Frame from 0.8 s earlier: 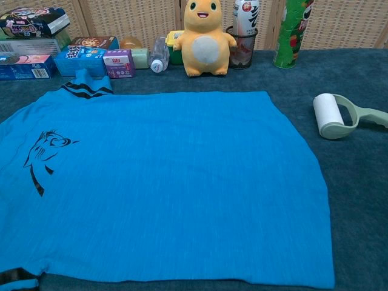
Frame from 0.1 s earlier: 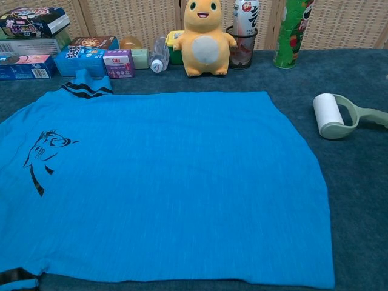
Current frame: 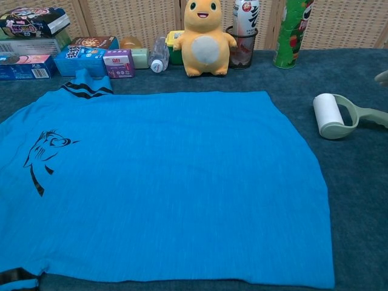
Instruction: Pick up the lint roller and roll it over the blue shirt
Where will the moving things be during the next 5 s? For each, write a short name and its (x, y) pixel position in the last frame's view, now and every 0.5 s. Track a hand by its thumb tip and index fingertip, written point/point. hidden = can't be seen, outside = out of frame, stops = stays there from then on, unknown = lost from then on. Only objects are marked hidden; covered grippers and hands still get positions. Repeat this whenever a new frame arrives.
pale green lint roller with white roll: (350, 116) (350, 116) (351, 110) (336, 94) (283, 90) (225, 111) (219, 130) (259, 126) (274, 124) (254, 130) (221, 146)
silver five-fingered robot hand: (387, 112)/(376, 79) (373, 128)/(360, 93) (366, 125)/(354, 99) (354, 98)/(345, 88) (303, 89)/(291, 77) (240, 107)/(229, 94) (232, 125)/(221, 113) (270, 119)/(257, 107) (282, 117)/(267, 106) (258, 125)/(243, 113) (225, 141)/(210, 128)

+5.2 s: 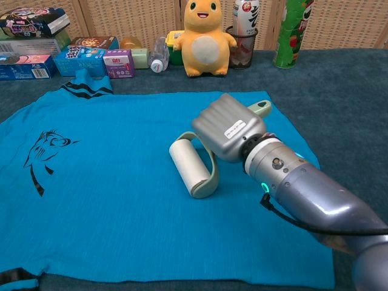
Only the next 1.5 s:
pale green lint roller with white roll: (210, 153) (237, 143) (279, 127) (321, 108)
silver five-fingered robot hand: (215, 147)/(200, 135) (242, 139)/(227, 126) (282, 119)/(267, 106) (328, 96)/(314, 84)

